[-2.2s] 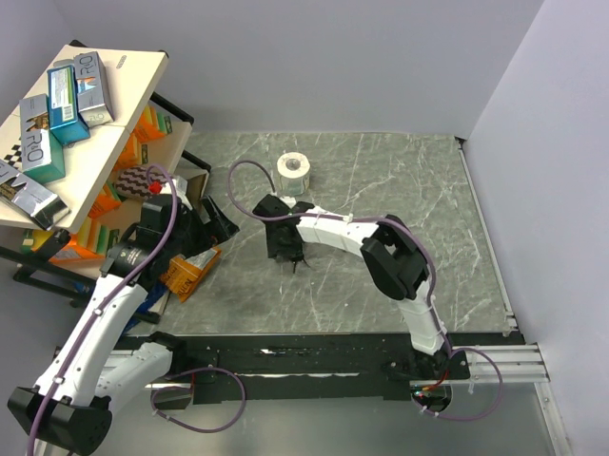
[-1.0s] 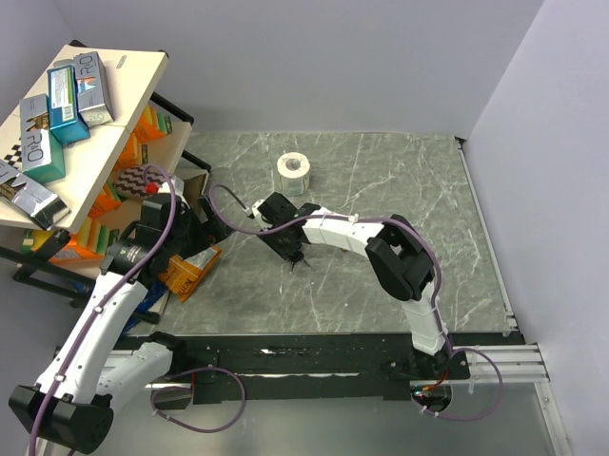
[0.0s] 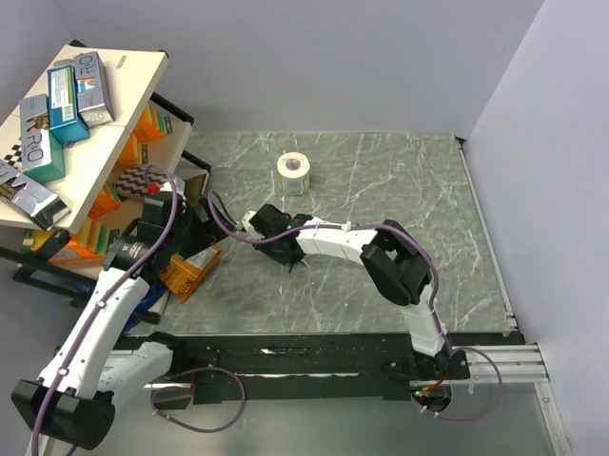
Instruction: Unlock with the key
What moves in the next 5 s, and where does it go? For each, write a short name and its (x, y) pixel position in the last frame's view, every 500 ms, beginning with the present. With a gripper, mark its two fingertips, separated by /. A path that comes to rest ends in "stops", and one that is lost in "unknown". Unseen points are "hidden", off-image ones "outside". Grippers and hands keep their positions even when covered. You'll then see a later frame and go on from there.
small silver key: hidden hidden hidden (279, 286) (289, 261) (295, 221) (293, 204) (292, 197) (293, 197) (296, 215) (296, 224)
robot's left gripper: (206, 243)/(234, 228) (207, 244)/(234, 228) (206, 244)/(234, 228) (206, 244)/(234, 228) (213, 233)/(240, 218) (251, 207)/(266, 198) (278, 207)/(288, 209) (288, 199)/(301, 205) (292, 201)/(296, 203) (297, 209)/(297, 209) (295, 227)/(295, 227)
robot's right gripper: (281, 258)/(285, 251) (283, 255)/(286, 250) (280, 264)/(280, 264) (272, 278)/(272, 278) (294, 250)/(294, 250) (300, 215)/(300, 215) (294, 190)/(294, 190) (294, 188)/(294, 188) (298, 188)/(298, 188) (302, 191)/(302, 191) (299, 202)/(308, 201)

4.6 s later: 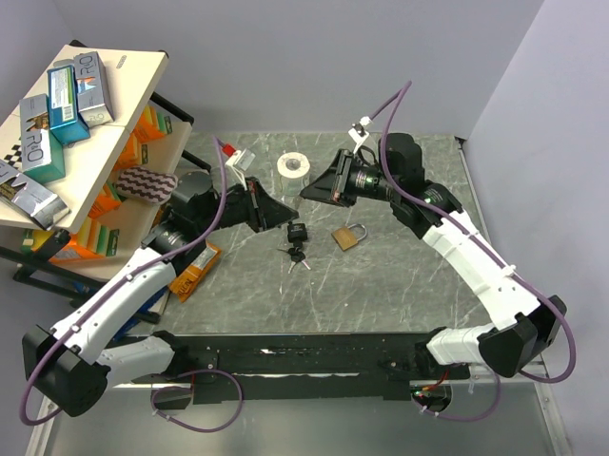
robot's left gripper: (297, 213)/(297, 213) (296, 229)/(296, 229) (296, 231)/(296, 231) (278, 212)/(295, 214) (261, 227)/(273, 200) (265, 242)/(268, 208) (268, 249)/(268, 215) (268, 250)/(268, 232) (266, 266)/(265, 239) (266, 271)/(266, 248) (266, 264)/(266, 256)
robot's right gripper: (302, 193)/(303, 193) (298, 205)/(306, 203) (293, 217)/(294, 216) (293, 211)/(293, 211) (279, 202)/(279, 202) (276, 222)/(276, 222) (260, 235)/(260, 235) (249, 257)/(249, 257) (248, 264)/(248, 264) (250, 254)/(250, 254) (252, 262)/(252, 262)

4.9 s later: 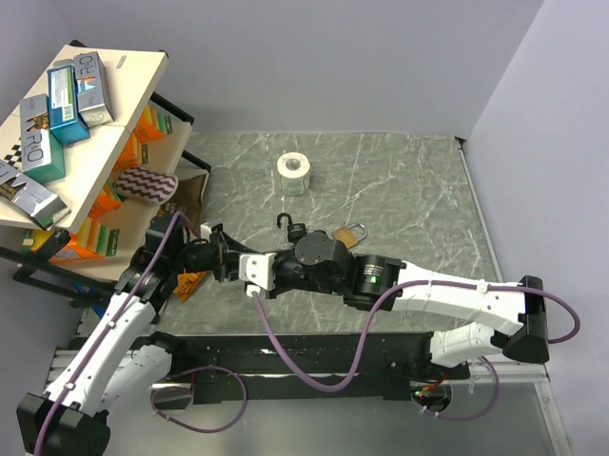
small silver key: hidden hidden hidden hidden hidden hidden (309, 214) (309, 207) (311, 202) (319, 207) (323, 213)
robot's left gripper: (266, 264)/(266, 256) (269, 265)/(269, 258) (278, 243)/(279, 238) (270, 227)/(270, 227) (245, 226)/(266, 212) (237, 225)/(260, 212) (236, 225)/(260, 213) (236, 225)/(260, 214) (243, 216)/(265, 210) (267, 201)/(283, 202) (303, 202)/(316, 214)
robot's right gripper: (253, 262)/(253, 262) (256, 267)/(256, 266) (269, 272)/(272, 256) (287, 248)/(299, 231) (303, 219)/(320, 212) (310, 221)/(325, 220) (312, 213)/(322, 216) (312, 213)/(312, 213) (318, 193)/(318, 193) (331, 193)/(331, 193) (328, 205)/(328, 205)

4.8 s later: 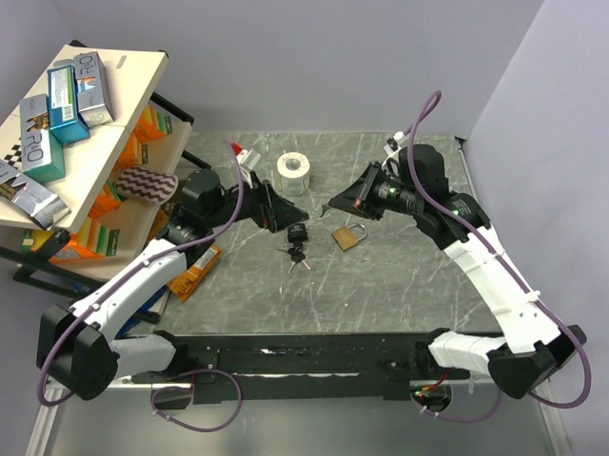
small silver key: (324, 210) (322, 217) (321, 224) (320, 233) (317, 241) (313, 242) hidden hidden hidden hidden hidden
robot's left gripper: (293, 204)/(307, 214) (317, 208)/(325, 217) (326, 218)/(326, 218) (318, 234)/(318, 234) (317, 244)/(317, 244) (310, 235)/(317, 246) (290, 216)/(303, 200) (291, 235)/(298, 208) (292, 230)/(293, 226) (292, 228)/(292, 227) (281, 207)/(281, 207)
robot's right gripper: (331, 203)/(331, 203) (328, 205)/(328, 205) (328, 206)/(328, 206) (319, 214)/(330, 215) (312, 235)/(316, 233) (313, 235)/(313, 235) (299, 226)/(299, 226) (284, 227)/(284, 227) (282, 234)/(282, 234) (284, 245)/(285, 237) (302, 230)/(317, 213)

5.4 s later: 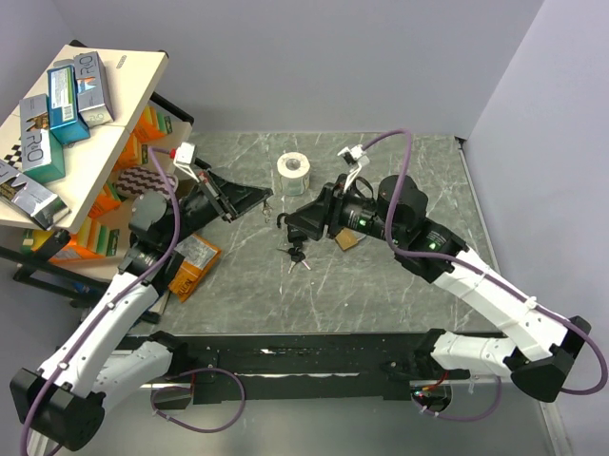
small silver key: (267, 207) (269, 208) (271, 207) (274, 205) hidden hidden hidden hidden (355, 259) (339, 265) (333, 263)
brass padlock: (348, 237) (348, 237) (348, 237) (348, 237) (348, 237) (348, 237) (348, 237) (341, 236) (331, 236) stops
robot's left gripper: (270, 189)/(270, 189) (272, 192)/(272, 192) (276, 193)/(276, 193) (281, 187)/(294, 184) (305, 222)/(329, 229) (335, 228)/(356, 246) (337, 226)/(357, 246) (334, 232)/(352, 242) (320, 237)/(340, 237) (325, 241)/(344, 238) (326, 243)/(345, 239)
robot's right gripper: (285, 218)/(295, 211) (270, 218)/(275, 216) (268, 215)/(270, 214) (288, 206)/(288, 206) (361, 204)/(361, 204) (382, 218)/(382, 218) (391, 226)/(391, 226) (387, 230)/(387, 230) (355, 270)/(355, 270) (340, 272)/(340, 272) (335, 272)/(335, 272)

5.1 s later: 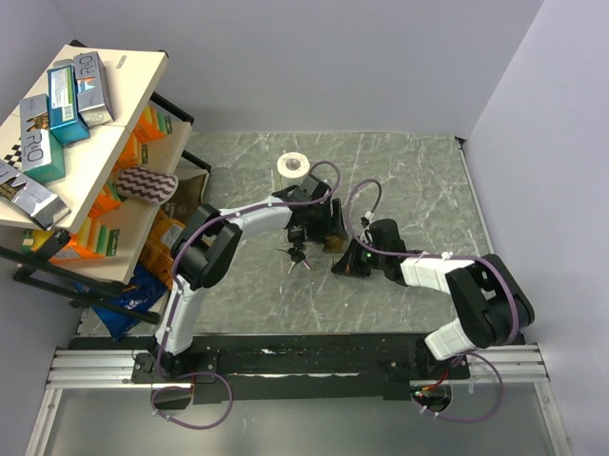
robot's right gripper: (333, 270)/(333, 270) (332, 265)/(332, 265) (333, 264)/(333, 264) (335, 262)/(335, 262) (338, 258)/(338, 258) (336, 258)/(336, 258) (333, 256)/(333, 256) (334, 255)/(334, 255) (334, 254)/(334, 254) (335, 249)/(335, 249) (333, 244)/(333, 244)

